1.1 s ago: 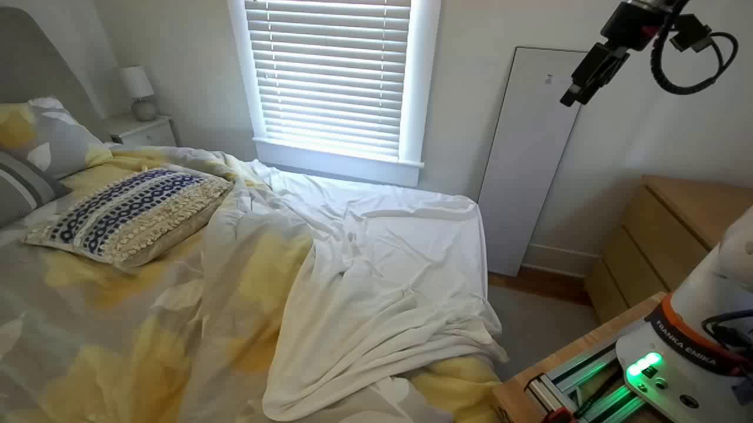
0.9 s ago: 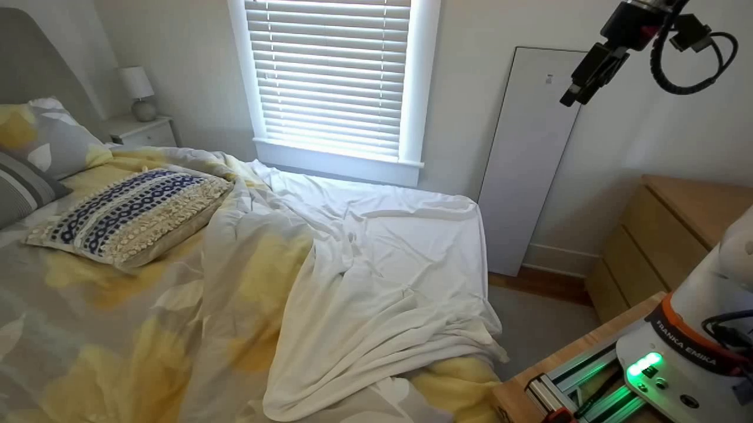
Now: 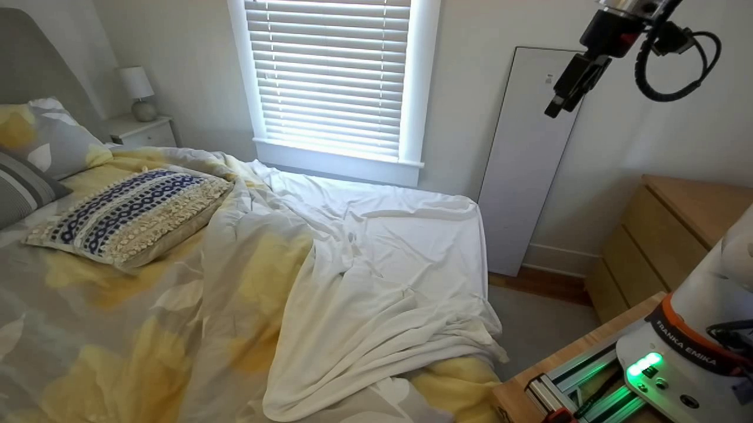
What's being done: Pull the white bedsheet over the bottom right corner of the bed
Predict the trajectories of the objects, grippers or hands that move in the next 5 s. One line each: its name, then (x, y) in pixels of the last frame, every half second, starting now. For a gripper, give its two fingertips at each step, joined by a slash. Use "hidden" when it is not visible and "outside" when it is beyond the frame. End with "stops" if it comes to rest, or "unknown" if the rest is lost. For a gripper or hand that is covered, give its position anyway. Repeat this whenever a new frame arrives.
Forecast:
gripper: (565, 110)/(550, 117) (517, 149)/(497, 164) (483, 202)/(461, 215) (451, 250)/(431, 264) (446, 254)/(426, 268) (433, 255)/(418, 271) (420, 271)/(410, 288) (414, 280)/(408, 294) (412, 282)/(407, 295) (405, 289)/(404, 294) (407, 273)/(407, 273)

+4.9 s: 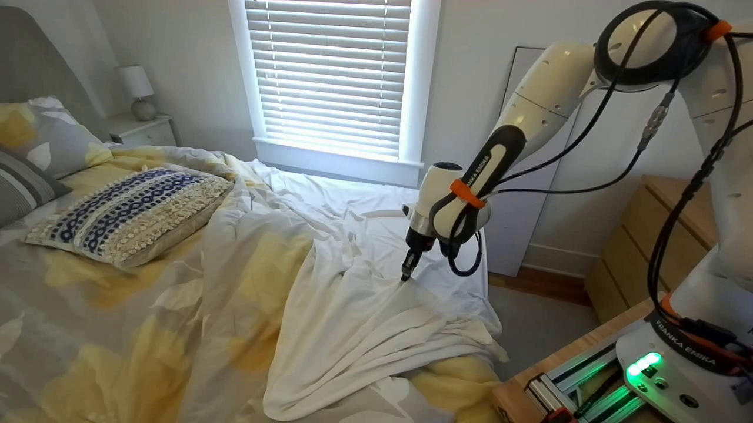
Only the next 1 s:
white bedsheet: (382, 277) (394, 263) (405, 250)
gripper: (405, 281)/(405, 281) (449, 206)/(448, 207) (478, 180)/(477, 181)

